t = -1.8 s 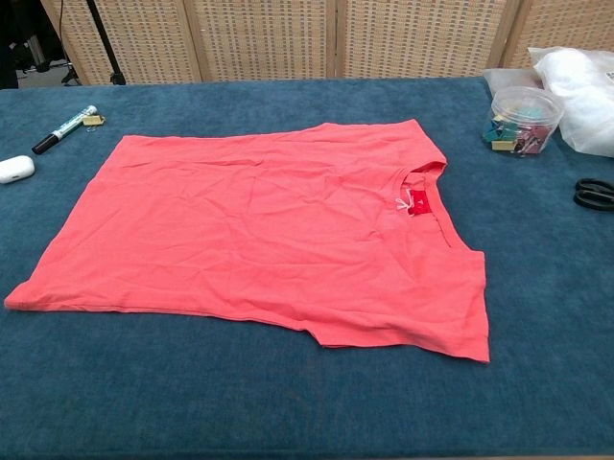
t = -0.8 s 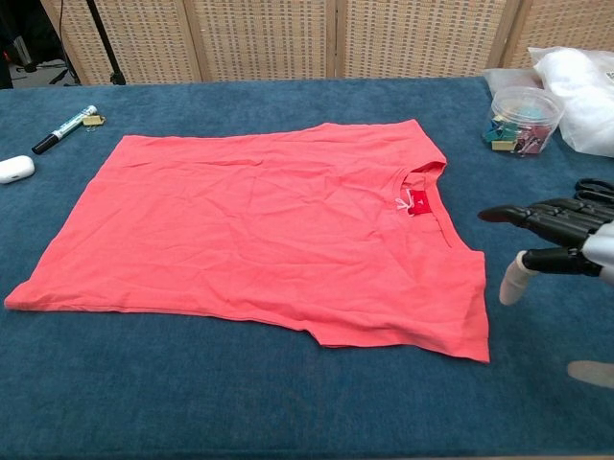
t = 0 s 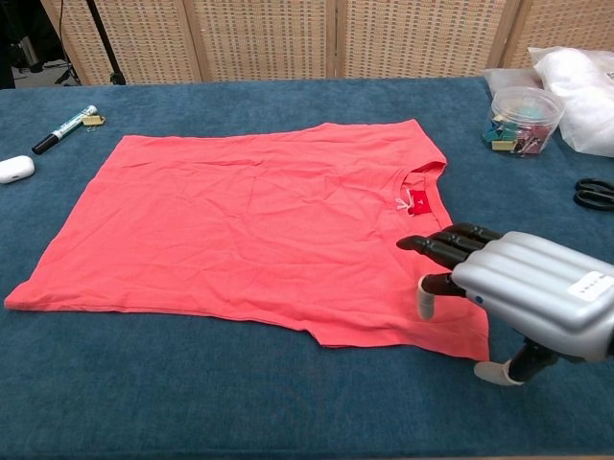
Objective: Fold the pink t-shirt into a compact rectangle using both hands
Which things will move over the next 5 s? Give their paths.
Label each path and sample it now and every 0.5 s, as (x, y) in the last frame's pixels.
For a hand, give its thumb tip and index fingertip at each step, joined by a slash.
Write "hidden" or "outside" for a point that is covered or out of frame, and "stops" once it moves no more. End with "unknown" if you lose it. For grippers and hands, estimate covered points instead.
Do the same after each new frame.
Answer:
left robot hand: outside outside outside outside outside (0, 307)/(28, 259) (7, 307)/(36, 261) (20, 310)/(47, 268) (30, 305)/(49, 280) (34, 298)/(46, 285) (33, 290)/(42, 285)
right robot hand: (476, 369)/(425, 317) (458, 341)/(417, 304) (450, 329)/(432, 310) (446, 329)/(441, 318) (449, 328)/(443, 316) (454, 323)/(448, 312) (456, 317)/(451, 306) (459, 313)/(453, 302) (460, 311)/(455, 301) (460, 315)/(455, 305) (459, 321)/(452, 310)

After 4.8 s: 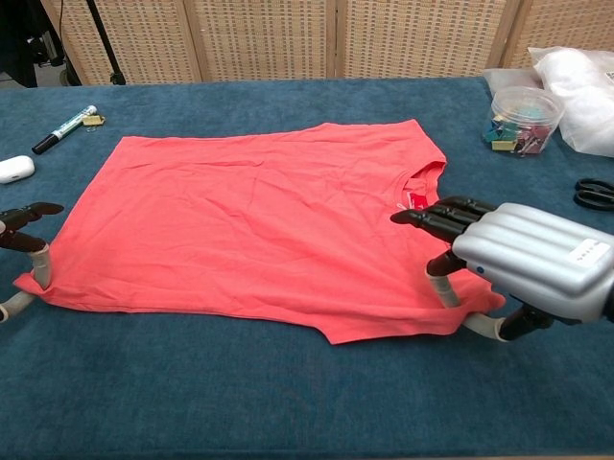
pink t-shirt: (273, 231) (274, 246) (278, 278) (280, 324) (283, 335) (283, 300) (280, 261) (269, 251) (271, 243) (274, 240) (276, 236)
left robot hand: (35, 292)/(44, 287) (23, 294)/(30, 288) (6, 307)/(7, 298) (0, 341)/(0, 329) (0, 350)/(0, 336) (0, 278)/(0, 264) (1, 215)/(1, 202) (13, 202)/(15, 192) (56, 193)/(58, 184) (73, 202)/(75, 193) (79, 208)/(80, 197)
right robot hand: (460, 318)/(455, 308) (466, 349)/(458, 337) (485, 403)/(473, 392) (520, 458)/(505, 458) (545, 451)/(529, 450) (515, 315)/(499, 302) (471, 203)/(464, 190) (438, 184)/(435, 173) (423, 172)/(420, 162) (414, 170)/(410, 159) (417, 159)/(413, 150)

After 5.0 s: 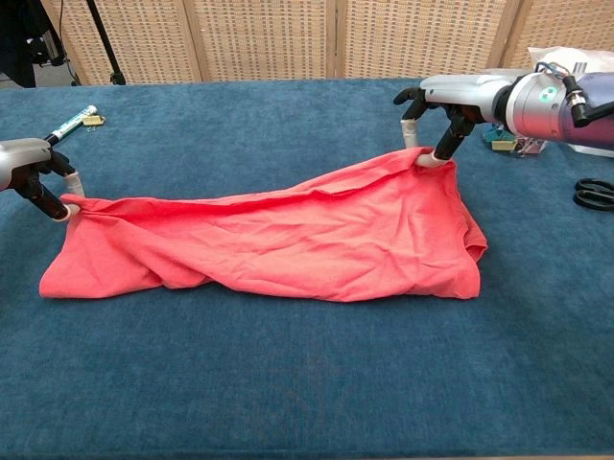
left robot hand: (79, 208)/(80, 199) (82, 201)/(85, 162) (66, 178)/(67, 134) (43, 162)/(51, 111) (25, 177)/(47, 120) (50, 188)/(69, 137) (91, 198)/(104, 150) (101, 207)/(109, 189) (107, 217)/(116, 192) (106, 222)/(114, 195) (110, 220)/(117, 193)
right robot hand: (416, 159)/(413, 149) (421, 162)/(418, 151) (434, 174)/(404, 112) (479, 152)/(447, 58) (599, 147)/(555, 16) outside outside outside outside outside outside

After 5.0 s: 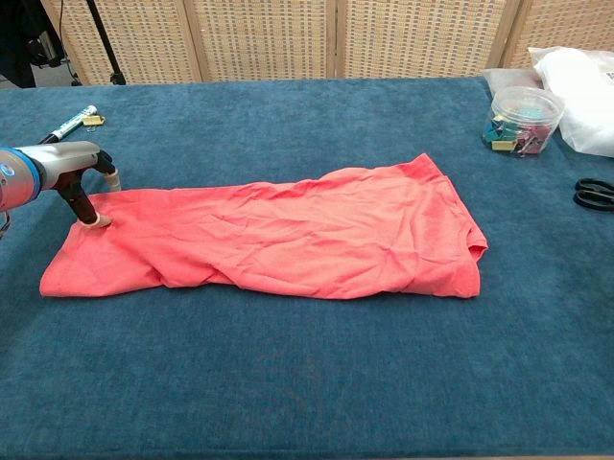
pink t-shirt: (276, 235) (276, 235) (276, 235) (276, 235) (273, 234) (222, 233) (136, 232) (130, 229) (158, 222) (187, 220) (207, 227)
left robot hand: (110, 220)/(117, 193) (106, 231)/(114, 198) (107, 225)/(114, 198) (106, 225)/(107, 206) (97, 216)/(99, 196) (83, 212)/(85, 192) outside outside (79, 133)/(86, 113) (171, 135)/(178, 114) (219, 155)/(227, 134)

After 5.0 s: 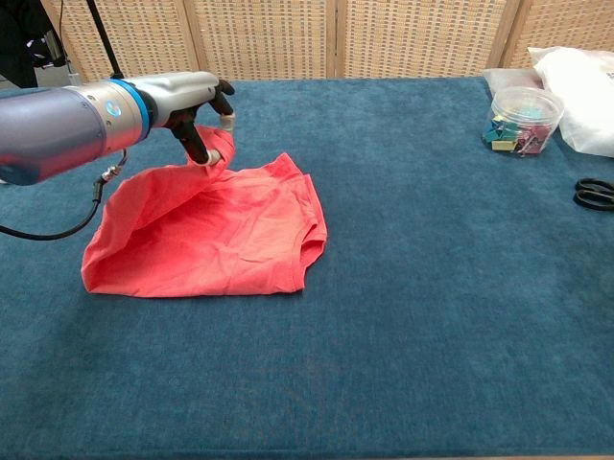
left robot hand: (219, 155)/(227, 134) (249, 180)/(261, 159) (225, 164)/(246, 94) (170, 173)/(198, 107) (159, 199)/(188, 154) (173, 203)/(199, 170) (180, 200)/(198, 177) (187, 183)/(199, 167) (210, 179)/(224, 167) (241, 201)/(275, 183) (267, 220)/(338, 180)

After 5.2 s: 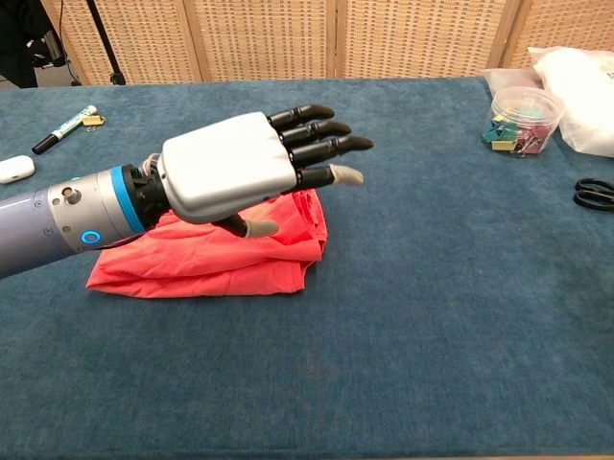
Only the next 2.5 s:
left robot hand: (277, 228)/(363, 179) (237, 199)/(291, 120) (186, 219)/(220, 141) (169, 233)/(197, 155) (140, 196)/(159, 104) (105, 154)/(116, 43)

